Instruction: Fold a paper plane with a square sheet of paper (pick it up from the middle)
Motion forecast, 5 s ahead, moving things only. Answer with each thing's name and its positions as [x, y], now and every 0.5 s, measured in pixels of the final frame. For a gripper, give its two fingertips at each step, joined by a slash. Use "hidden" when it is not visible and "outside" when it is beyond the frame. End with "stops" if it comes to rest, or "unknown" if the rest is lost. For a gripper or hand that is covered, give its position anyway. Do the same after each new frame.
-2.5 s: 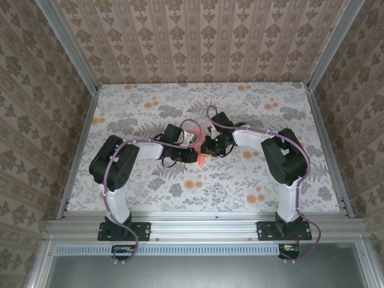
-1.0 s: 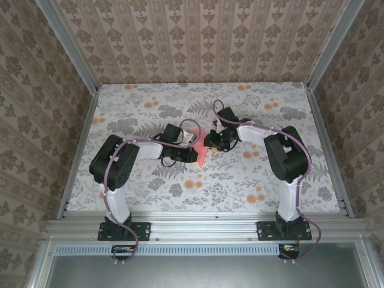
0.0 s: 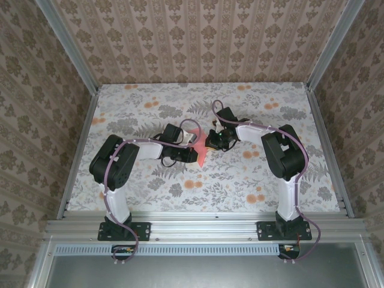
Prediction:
robot's left gripper: [196, 159]/[197, 159] [196, 159]/[197, 159] [196, 159]/[197, 159] [196, 159]/[197, 159] [196, 159]/[197, 159] [196, 159]/[197, 159] [195, 159]/[196, 159] [188, 158]/[191, 158] [183, 148]/[189, 146] [180, 145]/[186, 141] [182, 145]/[188, 141]
robot's right gripper: [206, 146]/[207, 147] [204, 147]/[204, 148] [199, 145]/[200, 145] [197, 147]/[198, 148] [196, 148]/[196, 149] [195, 149]/[195, 150] [193, 150]/[194, 150] [192, 150]/[193, 150] [191, 149]/[192, 150] stops

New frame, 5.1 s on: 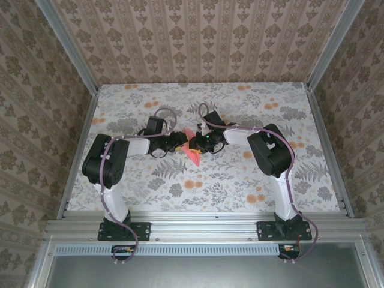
robot's left gripper: [183, 145]/[188, 141] [185, 144]/[188, 141] [186, 145]/[188, 144] [187, 147]/[187, 147] [187, 148]/[187, 148] [187, 148]/[187, 148] [186, 149]/[187, 149] [185, 149]/[185, 149] [184, 150]/[184, 150] stops
robot's right gripper: [189, 149]/[191, 150] [188, 149]/[191, 150] [189, 149]/[192, 151] [190, 149]/[193, 150] [196, 154]/[201, 155] [188, 161]/[194, 161] [188, 160]/[195, 161] [190, 160]/[196, 161] [192, 161]/[197, 160] stops

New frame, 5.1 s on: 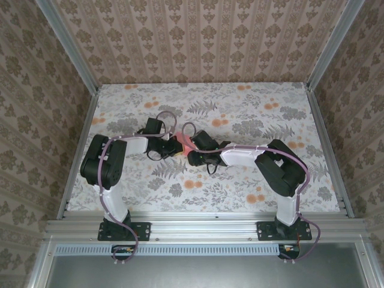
robot's left gripper: [183, 151]/[183, 151] [184, 149]/[184, 149] [184, 148]/[184, 148] [185, 145]/[185, 145] [184, 145]/[184, 145] [185, 146]/[185, 146] [189, 149]/[189, 149] stops
robot's right gripper: [191, 159]/[197, 157] [195, 159]/[201, 157] [198, 159]/[204, 156] [198, 159]/[202, 157] [199, 157]/[201, 155] [200, 158]/[200, 157] [200, 160]/[202, 159] [202, 163]/[208, 160] [201, 167]/[202, 167] [197, 164]/[197, 164] [196, 161]/[197, 161]

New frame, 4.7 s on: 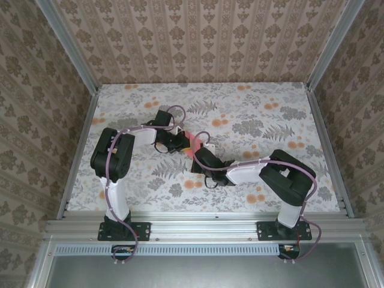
pink paper sheet: [193, 148] [193, 148] [193, 148] [192, 149] [189, 152] [188, 153] [189, 153] [189, 154] [191, 156] stops
robot's left gripper: [190, 148]/[190, 148] [190, 148]/[190, 148] [190, 148]/[190, 148] [190, 147]/[190, 147] [188, 153]/[188, 153] [186, 156]/[186, 156] [186, 156]/[186, 156] [189, 152]/[189, 152] [191, 154]/[191, 154] stops

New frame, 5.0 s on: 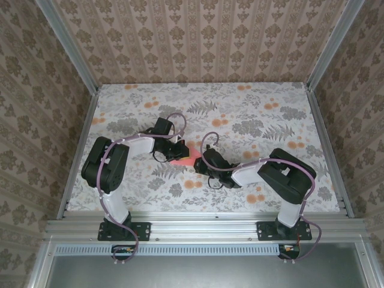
robot's right gripper: [196, 163]/[198, 163] [196, 163]/[197, 164] [197, 163]/[197, 163] [196, 163]/[197, 163] [197, 163]/[200, 164] [202, 157]/[208, 153] [204, 164]/[208, 161] [204, 163]/[204, 163] [204, 163]/[204, 163] [202, 163]/[202, 163] [201, 165]/[201, 165]

